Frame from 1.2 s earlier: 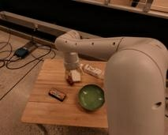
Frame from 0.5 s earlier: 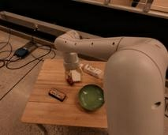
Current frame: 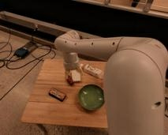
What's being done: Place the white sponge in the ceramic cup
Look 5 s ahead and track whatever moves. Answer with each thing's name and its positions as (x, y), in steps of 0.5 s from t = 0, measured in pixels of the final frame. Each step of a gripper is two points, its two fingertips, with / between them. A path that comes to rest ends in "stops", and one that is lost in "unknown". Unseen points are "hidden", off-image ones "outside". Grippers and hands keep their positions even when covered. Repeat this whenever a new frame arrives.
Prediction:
robot's right gripper: (67, 79)/(82, 76) (67, 79)/(82, 76) (67, 79)/(82, 76) (67, 76)/(81, 72) (68, 73)/(81, 71) (68, 73)/(81, 71) (70, 75)/(82, 73) (69, 75)/(81, 74) (70, 76)/(81, 74) (73, 76)/(78, 76) (75, 73)/(76, 73)

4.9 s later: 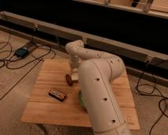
white sponge: (76, 75) (78, 69) (86, 63) (96, 61) (104, 65) (108, 70) (109, 72) (110, 73) (110, 73) (110, 74) (110, 76)
robot's right gripper: (75, 74)/(76, 74) (77, 67)/(78, 67) (86, 61)/(87, 61) (96, 59)/(97, 59) (105, 62)/(106, 62) (109, 65)/(110, 65) (110, 68)/(111, 68) (111, 68)/(112, 69) (107, 67)/(117, 69) (104, 67)/(121, 70) (104, 67)/(120, 71)

